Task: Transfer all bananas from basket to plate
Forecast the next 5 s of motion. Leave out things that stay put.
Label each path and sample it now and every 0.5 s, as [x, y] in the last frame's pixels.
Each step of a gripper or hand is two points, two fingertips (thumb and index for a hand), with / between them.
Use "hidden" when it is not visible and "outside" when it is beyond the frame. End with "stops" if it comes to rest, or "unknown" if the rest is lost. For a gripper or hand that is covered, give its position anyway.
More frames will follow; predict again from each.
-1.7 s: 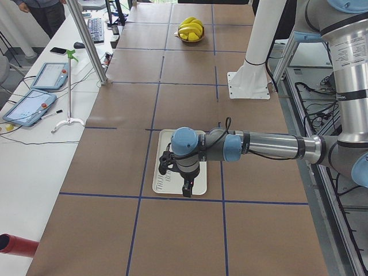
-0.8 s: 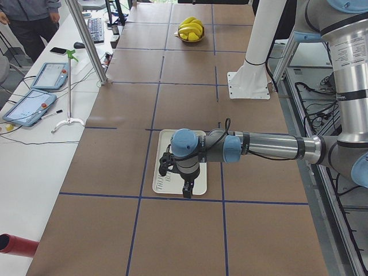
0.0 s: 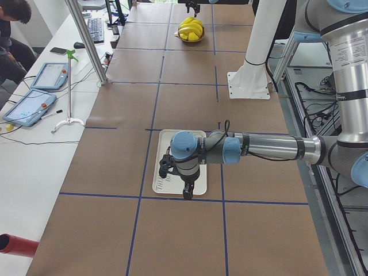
bright yellow banana: [187, 22] [187, 22] [187, 21] [187, 19] [185, 16] [183, 18] [181, 22] [179, 27] [182, 38] [184, 48] [187, 58]
human hand on the left: [14, 58]/[17, 63] [12, 59]/[14, 63] [9, 60]/[11, 64] [14, 60]/[17, 63] [27, 57]/[31, 61] outside outside outside outside outside outside
robot's left gripper: [190, 196]/[194, 176] [191, 196]/[194, 176] [191, 196]/[195, 176] [191, 197]/[195, 176] [188, 194]/[193, 175] [175, 182]/[182, 164] [159, 164]/[166, 146] [162, 138]/[168, 121] [169, 114]/[172, 98] [171, 90]/[171, 74] [176, 74]/[174, 58]
robot's right gripper: [195, 17]/[188, 13] [196, 20]/[189, 17] [194, 21]/[190, 19] [193, 21]/[190, 19] [191, 15]/[189, 14] [186, 8]/[184, 7] [186, 15]/[184, 15] [187, 27]/[186, 27] [189, 41]/[188, 41] [195, 53]/[194, 54] [195, 63]/[194, 64]

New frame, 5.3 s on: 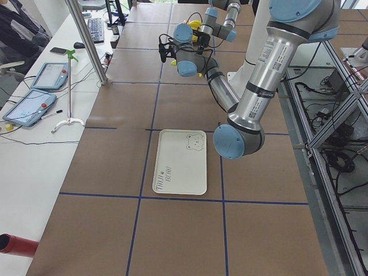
bright yellow banana: [188, 64] [188, 65] [189, 66] [189, 67] [189, 67] [188, 69] [186, 80] [182, 114] [179, 148] [176, 173] [176, 179]
robot's left gripper: [180, 70]/[177, 56] [182, 71]/[180, 57] [183, 72]/[180, 60] [183, 70]/[182, 62] [183, 69]/[182, 63] [182, 74]/[181, 69] [177, 102]/[175, 97] [175, 136]/[172, 131] [169, 167]/[167, 162] [169, 180]/[167, 172] [167, 182]/[164, 164]
robot's right gripper: [195, 66]/[194, 67] [196, 67]/[195, 68] [196, 67]/[195, 68] [196, 67]/[195, 68] [197, 65]/[195, 67] [195, 61]/[193, 64] [188, 55]/[188, 54] [188, 48]/[188, 43] [190, 42]/[189, 36] [190, 41]/[189, 35] [192, 36]/[190, 29]

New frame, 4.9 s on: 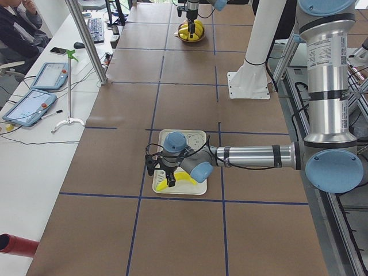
dark-tipped yellow banana: [190, 31] [190, 31] [190, 31] [190, 31] [190, 31] [190, 31] [190, 31] [189, 30] [189, 28] [186, 27] [188, 38]
robot's left gripper: [168, 183]/[165, 166] [166, 179]/[164, 160] [166, 177]/[164, 159] [166, 177]/[164, 159] [166, 178]/[164, 160] [167, 178]/[164, 160] [167, 178]/[164, 160] [167, 179]/[165, 161] [166, 178]/[164, 159] [164, 161]/[164, 143] [162, 125]/[163, 108]
robot's right gripper: [192, 37]/[189, 31] [193, 31]/[190, 25] [194, 29]/[190, 23] [195, 31]/[191, 26] [195, 31]/[192, 25] [195, 32]/[192, 28] [196, 34]/[193, 30] [195, 34]/[194, 31] [194, 29]/[192, 27] [189, 31]/[188, 29] [190, 43]/[189, 42]

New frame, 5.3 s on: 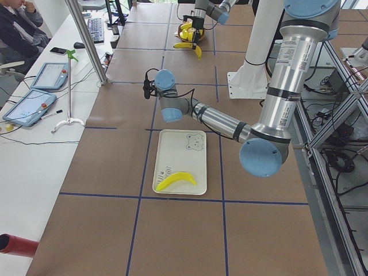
dark-tipped yellow banana: [189, 47] [189, 57] [189, 66] [188, 67] [188, 68] [187, 73] [186, 79] [184, 85] [180, 114] [175, 143] [174, 162]
human hand on the right: [25, 5]/[23, 2] [24, 5]/[22, 2] [24, 5]/[22, 2] [24, 5]/[22, 2] [24, 5]/[23, 2] [24, 5]/[23, 2] [24, 5]/[23, 2] [24, 5]/[23, 2] [30, 6]/[30, 3] [35, 7]/[37, 4] [38, 11]/[41, 8]
robot's left gripper: [167, 105]/[167, 89] [173, 83]/[171, 67] [178, 75]/[176, 60] [183, 75]/[181, 60] [184, 75]/[183, 62] [184, 72]/[183, 66] [183, 74]/[183, 69] [180, 89]/[179, 84] [174, 122]/[171, 117] [169, 152]/[166, 147] [166, 169]/[163, 164]
robot's right gripper: [193, 49]/[193, 49] [196, 64]/[195, 64] [194, 71]/[193, 71] [194, 73]/[193, 73] [194, 73]/[194, 73] [194, 73]/[194, 73] [195, 71]/[195, 71] [194, 65]/[194, 66] [187, 57]/[188, 55] [189, 48]/[188, 43] [189, 45]/[188, 40]

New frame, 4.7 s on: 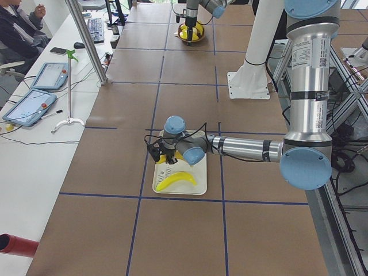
dark-tipped yellow banana: [173, 156] [176, 167] stops
robot's left gripper: [167, 163]/[164, 158] [166, 171]/[159, 159] [164, 146]/[157, 131] [171, 129]/[165, 113] [173, 127]/[168, 111] stops
robot's right gripper: [189, 46]/[188, 41] [190, 43]/[189, 38] [192, 36]/[190, 31] [196, 30]/[193, 25] [196, 25]/[193, 21] [196, 25]/[193, 20] [195, 26]/[193, 21] [195, 29]/[193, 25] stops

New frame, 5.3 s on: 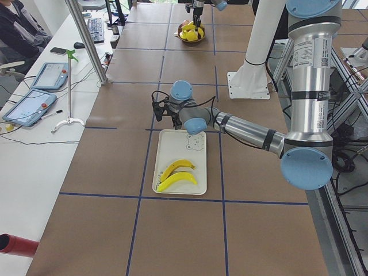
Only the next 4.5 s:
yellow banana: [193, 29] [194, 28] [194, 27] [194, 24] [194, 21] [187, 21] [183, 28] [180, 36] [178, 44] [177, 52]
robot's left gripper: [175, 127]/[170, 111] [175, 126]/[170, 111] [175, 127]/[170, 111] [175, 127]/[170, 111] [176, 127]/[171, 111] [174, 122]/[170, 106] [172, 109]/[167, 94] [169, 88]/[167, 73] [181, 75]/[186, 60] [189, 74]/[198, 62]
robot's right gripper: [196, 31]/[194, 28] [195, 29]/[194, 27] [195, 27]/[194, 25] [196, 26]/[195, 24] [195, 22]/[194, 21] [188, 23]/[187, 22] [184, 32]/[183, 30] [184, 45]/[184, 44] [181, 52]/[181, 51] [181, 54]/[181, 53]

